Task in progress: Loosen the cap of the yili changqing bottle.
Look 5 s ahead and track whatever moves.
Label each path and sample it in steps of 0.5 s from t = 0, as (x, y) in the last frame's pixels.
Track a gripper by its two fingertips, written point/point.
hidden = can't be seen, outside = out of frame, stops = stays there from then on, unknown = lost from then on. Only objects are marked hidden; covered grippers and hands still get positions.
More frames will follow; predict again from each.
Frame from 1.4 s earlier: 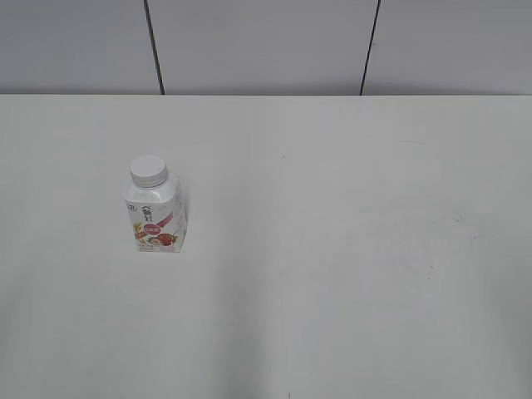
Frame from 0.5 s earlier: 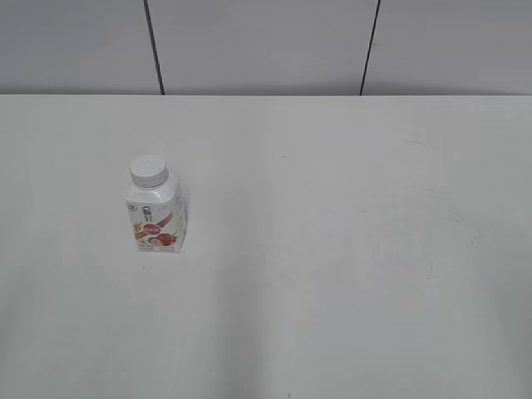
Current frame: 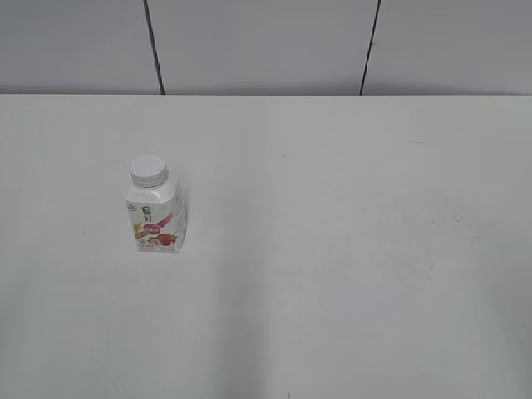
robot's left gripper: outside outside outside outside outside/(21, 77) outside/(45, 129) (68, 174)/(98, 199) (89, 189)/(101, 223) (104, 177)/(108, 210) (129, 182)/(131, 216) (161, 198)/(159, 230)

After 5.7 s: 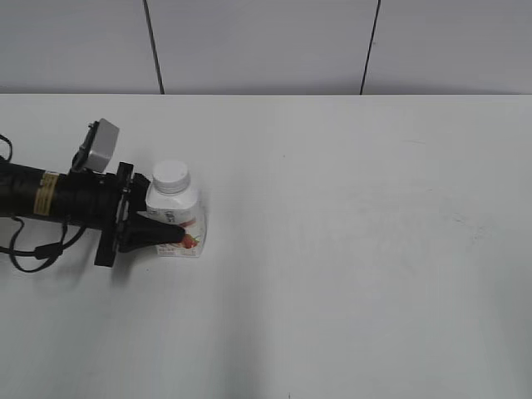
white Yili Changqing yogurt bottle: (176, 215) (258, 209) (274, 218) (274, 218) (274, 217) (274, 216) stops
white bottle cap: (171, 175) (254, 167) (274, 179) (274, 179) (274, 178) (274, 177) stops
robot's left gripper: (183, 212)/(181, 233) (267, 206)/(266, 229) (279, 216)/(282, 237) (279, 216)/(282, 237) (279, 216)/(282, 236) (279, 214)/(282, 234) stops
robot's right gripper: outside outside outside outside outside outside outside outside (464, 91)/(509, 101) (299, 124)/(341, 131) (247, 145)/(289, 151)

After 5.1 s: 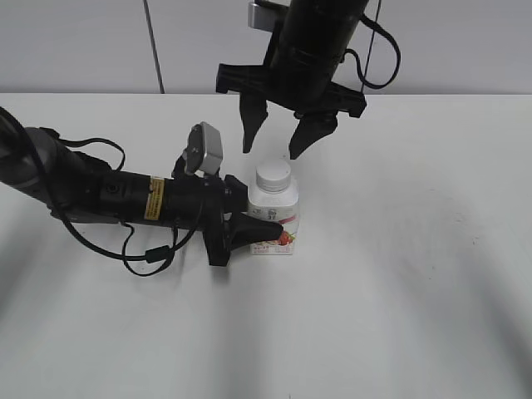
white bottle cap: (274, 173) (274, 173) (274, 173) (274, 173) (274, 172) (274, 173) (287, 165) (326, 140) (366, 114) (423, 145) (491, 222)
robot's right gripper: (247, 148)/(288, 154) (254, 162)/(295, 165) (252, 169)/(292, 173) (252, 176)/(292, 179) (257, 178)/(289, 177) (269, 188)/(279, 168) (275, 189)/(274, 166) (265, 168)/(263, 144) (315, 129)/(328, 107) (421, 146)/(448, 141) (474, 227)/(503, 230)

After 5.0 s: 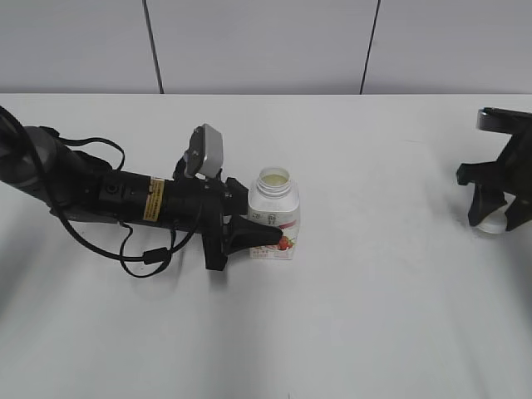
robot's left gripper: (279, 215)/(282, 235) (279, 215)/(282, 235) (280, 211)/(284, 236) (287, 185)/(293, 218) (277, 103)/(289, 137) (69, 22)/(118, 41) (44, 113)/(99, 114) outside/(13, 152) outside outside outside
robot's right gripper: (472, 222)/(500, 224) (469, 226)/(504, 229) (471, 214)/(505, 217) (488, 164)/(524, 168) (511, 129)/outside (527, 139)/outside outside outside outside stops

